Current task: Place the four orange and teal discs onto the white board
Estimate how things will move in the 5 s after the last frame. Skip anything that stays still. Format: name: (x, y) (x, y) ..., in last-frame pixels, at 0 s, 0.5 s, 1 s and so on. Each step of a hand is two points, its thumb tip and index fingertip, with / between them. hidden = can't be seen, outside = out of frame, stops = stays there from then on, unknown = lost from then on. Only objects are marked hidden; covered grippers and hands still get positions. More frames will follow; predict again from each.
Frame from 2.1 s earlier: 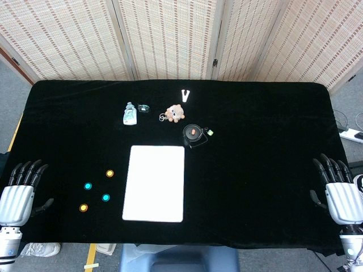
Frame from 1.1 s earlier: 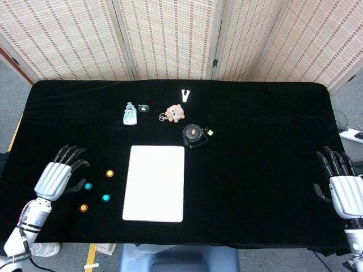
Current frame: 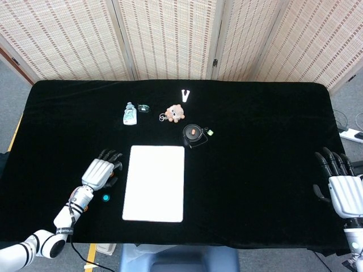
orange disc: (110, 173) (110, 173) (110, 173) (115, 173) (129, 171) (138, 169) stops
left robot hand: (116, 178)/(121, 169) (111, 178)/(115, 169) (109, 178)/(112, 169) (114, 177)/(118, 169) (128, 175)/(133, 167) (124, 179)/(129, 171) (104, 189)/(108, 180) (90, 203)/(95, 193) (86, 213)/(90, 203) (85, 213)/(88, 203) (84, 212)/(87, 202)

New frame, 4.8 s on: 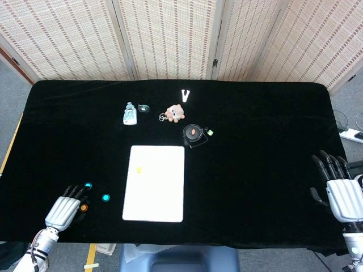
orange disc: (83, 208) (82, 207) (85, 199) (112, 185) (142, 176) (155, 172) stops
left robot hand: (85, 213)/(88, 203) (83, 212)/(86, 202) (85, 205)/(88, 195) (112, 190)/(116, 182) (142, 181)/(147, 174) (155, 177)/(160, 170) (154, 176)/(159, 167) (144, 175)/(151, 164) (105, 178)/(108, 168) (89, 190)/(92, 180) (88, 190)/(91, 181)
right robot hand: (312, 188)/(313, 156) (311, 188)/(313, 156) (312, 189)/(313, 156) (315, 189)/(317, 156) (316, 189)/(318, 156) (317, 190)/(319, 158) (319, 192)/(323, 159) (319, 192)/(323, 159) (316, 191)/(319, 159) stops

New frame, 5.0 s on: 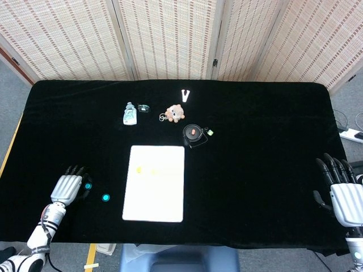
teal disc: (88, 186) (88, 186) (92, 182) (124, 182) (137, 187) stops
left robot hand: (88, 190)/(91, 181) (88, 190)/(91, 182) (92, 187)/(95, 178) (123, 188)/(127, 178) (136, 192)/(141, 184) (138, 193)/(147, 177) (115, 194)/(121, 184) (104, 202)/(109, 192) (105, 202)/(109, 192) (105, 202)/(109, 193) (107, 199)/(110, 191)

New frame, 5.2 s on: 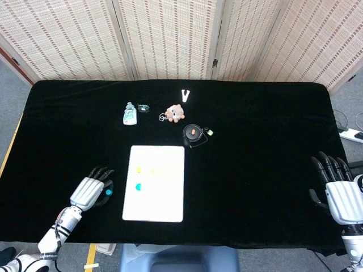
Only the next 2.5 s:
teal disc: (109, 192) (138, 186) (153, 189) stops
left robot hand: (108, 197)/(112, 189) (137, 192)/(142, 183) (153, 194)/(158, 186) (151, 193)/(157, 185) (148, 185)/(157, 167) (87, 167)/(88, 144)
right robot hand: (311, 190)/(312, 158) (315, 190)/(317, 159) (317, 192)/(320, 160) (318, 192)/(321, 160) (320, 192)/(324, 159) (317, 191)/(320, 159)

